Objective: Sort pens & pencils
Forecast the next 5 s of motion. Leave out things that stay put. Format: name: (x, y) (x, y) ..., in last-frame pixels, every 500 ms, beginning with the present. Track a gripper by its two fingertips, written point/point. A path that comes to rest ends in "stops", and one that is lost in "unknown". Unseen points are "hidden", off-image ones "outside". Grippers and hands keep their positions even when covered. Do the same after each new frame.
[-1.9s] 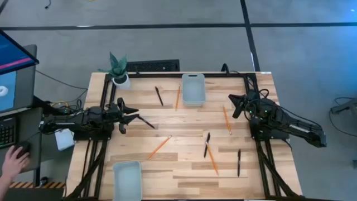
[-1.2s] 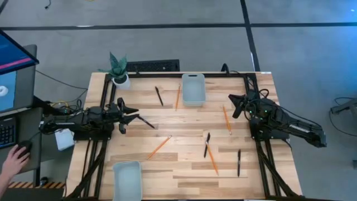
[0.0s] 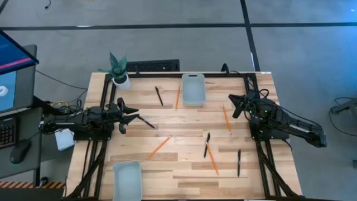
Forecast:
robot's right gripper: (228, 96)/(229, 95) (228, 96)/(229, 95) (228, 96)/(229, 95) (228, 96)/(229, 95) (228, 96)/(229, 95) (228, 96)/(230, 95) (231, 93)/(233, 91) (235, 92)/(236, 90) (227, 102)/(227, 100) (219, 121)/(219, 120) (215, 137)/(217, 136)

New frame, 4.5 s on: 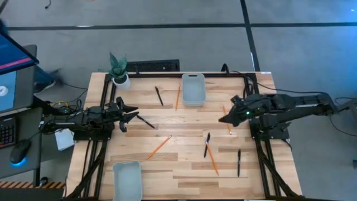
robot's left gripper: (139, 109)/(139, 112) (139, 109)/(139, 112) (139, 109)/(139, 112) (139, 111)/(139, 115) (129, 112)/(128, 115) (132, 127)/(131, 130) (138, 136)/(137, 138) (142, 141)/(141, 147) (134, 149)/(134, 156) (133, 155)/(132, 162) (132, 158)/(132, 165)
robot's right gripper: (219, 121)/(219, 120) (215, 137)/(217, 136) (213, 145)/(216, 143) (211, 147)/(217, 144) (211, 145)/(216, 143) (210, 142)/(215, 140) (209, 141)/(214, 138) (209, 141)/(214, 138) (210, 142)/(214, 138) (209, 140)/(213, 136) (209, 139)/(213, 135)

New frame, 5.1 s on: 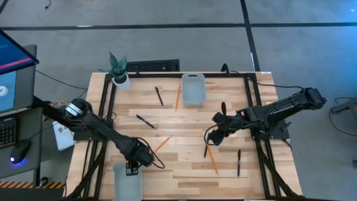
gray plastic bin: (128, 181) (128, 181) (129, 180) (132, 178) (139, 165) (147, 138) (146, 111) (139, 98) (136, 94) stops
robot's left gripper: (132, 158)/(132, 165) (135, 158)/(135, 164) (136, 159)/(136, 160) (137, 158)/(137, 158) (143, 148)/(143, 148) (154, 115)/(154, 115) (148, 88)/(148, 88) (141, 78)/(141, 78) (138, 75)/(138, 75) (139, 74)/(139, 74) (141, 74)/(141, 74)
robot's right gripper: (209, 139)/(213, 135) (209, 139)/(213, 134) (209, 139)/(213, 134) (209, 139)/(213, 134) (209, 139)/(213, 134) (209, 139)/(213, 134) (204, 130)/(208, 126) (196, 111)/(200, 108) (195, 99)/(198, 97) (196, 97)/(200, 95) (196, 97)/(200, 95)

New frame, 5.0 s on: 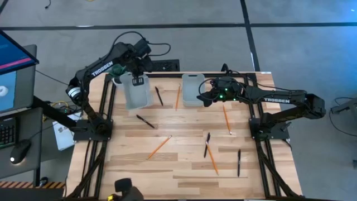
gray plastic bin: (137, 92) (139, 93) (140, 93) (140, 93) (141, 92) (141, 92) (141, 92) (143, 91) (147, 91) (151, 91) (155, 92)
black pen: (159, 96) (159, 96) (159, 96) (159, 96) (159, 96) (159, 96) (159, 96) (159, 96) (162, 96) (166, 95) (169, 95)
robot's left gripper: (141, 74)/(141, 74) (144, 78)/(144, 78) (148, 77)/(148, 77) (149, 75)/(149, 75) (146, 78)/(146, 78) (148, 76)/(148, 76) (148, 79)/(148, 79) (151, 79)/(151, 79) (159, 76)/(159, 77) stops

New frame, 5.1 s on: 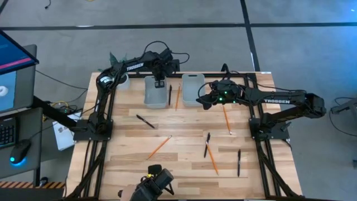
gray plastic bin: (156, 92) (155, 94) (148, 93) stops
robot's left gripper: (161, 77)/(162, 79) (156, 83)/(156, 84) (153, 82)/(152, 84) (151, 80)/(151, 83) (150, 81)/(151, 87) (154, 70)/(156, 75) (157, 53)/(160, 59) (155, 53)/(158, 59) (166, 69)/(169, 77) (176, 85)/(178, 94) (163, 97)/(165, 105)
robot's right gripper: (196, 100)/(200, 98) (196, 101)/(201, 99) (197, 101)/(201, 99) (197, 101)/(201, 99) (197, 101)/(201, 99) (197, 102)/(202, 99) (198, 103)/(202, 100) (197, 105)/(201, 102) (197, 114)/(200, 110) stops

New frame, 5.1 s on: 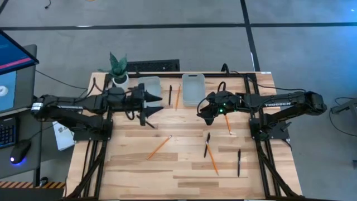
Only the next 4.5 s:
robot's left gripper: (162, 99)/(163, 106) (161, 105)/(162, 112) (158, 110)/(158, 118) (152, 112)/(153, 118) (152, 112)/(153, 119) (152, 112)/(153, 119) (151, 111)/(153, 117) stops
robot's right gripper: (197, 115)/(200, 111) (205, 118)/(210, 115) (213, 119)/(220, 117) (213, 119)/(219, 117) (214, 125)/(220, 123) (213, 142)/(218, 139) (210, 151)/(215, 147) (207, 154)/(212, 150) stops

